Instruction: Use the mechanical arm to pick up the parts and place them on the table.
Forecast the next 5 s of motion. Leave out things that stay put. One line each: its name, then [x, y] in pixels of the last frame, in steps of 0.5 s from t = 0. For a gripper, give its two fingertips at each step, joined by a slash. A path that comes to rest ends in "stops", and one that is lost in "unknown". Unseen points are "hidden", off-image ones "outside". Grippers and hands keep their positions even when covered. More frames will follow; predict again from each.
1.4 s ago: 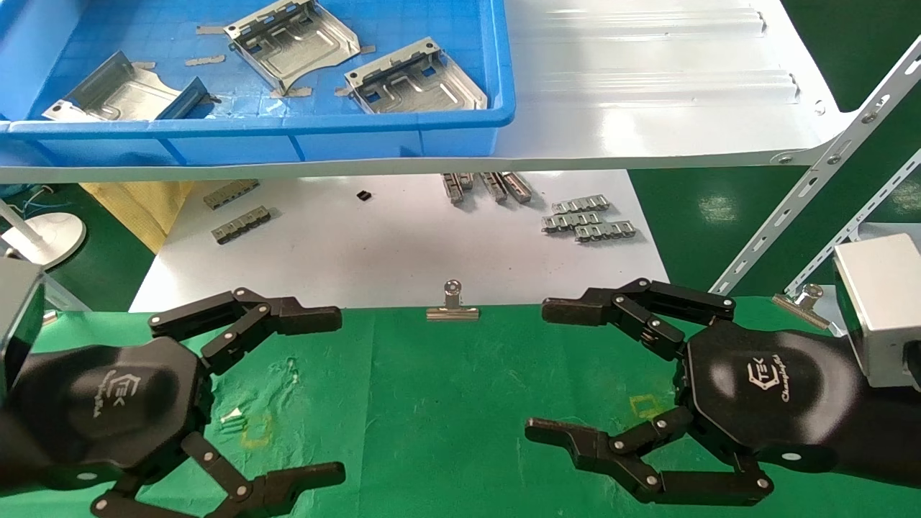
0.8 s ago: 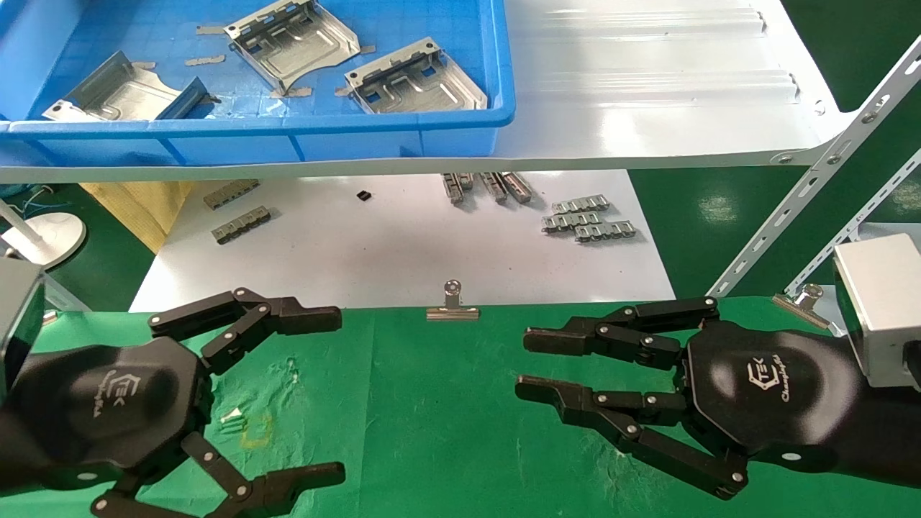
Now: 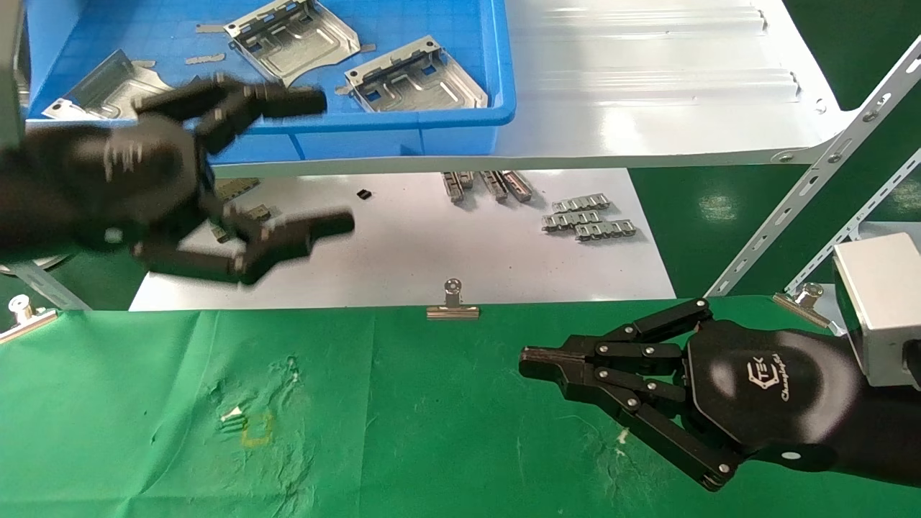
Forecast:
stamped metal bracket: [294, 40] [294, 40] [295, 40] [296, 42] [299, 35] [325, 17] [309, 133] [254, 335] [233, 423] [235, 423] [235, 413]
robot's left gripper: [348, 179]/[319, 92] [318, 3]/outside [305, 26]/outside [290, 26]/outside [282, 11]/outside outside [296, 57]/[291, 47] [259, 297]/[258, 286] [256, 394]/[258, 383] [251, 376]/[252, 364] [257, 357]/[254, 329]
robot's right gripper: [570, 365]/[570, 360] [570, 365]/[570, 360] [570, 366]/[570, 359] [570, 378]/[572, 349] [578, 405]/[582, 328] [589, 423]/[593, 317] stops

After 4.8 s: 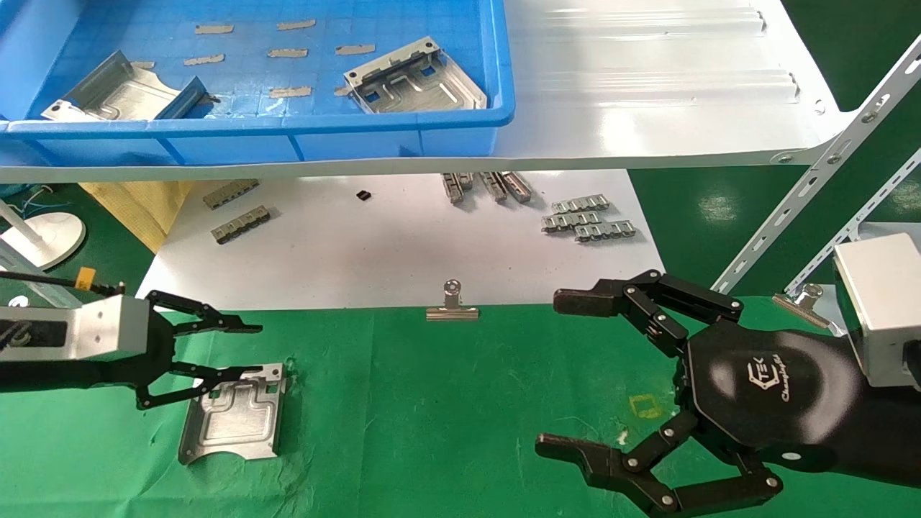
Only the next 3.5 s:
robot's left gripper: [257, 362]/[257, 342] [254, 362]/[247, 318] [274, 370]/[264, 304] [301, 374]/[290, 297] [321, 390]/[312, 300] [335, 435]/[331, 321] [339, 472]/[339, 339] [338, 465]/[338, 336]

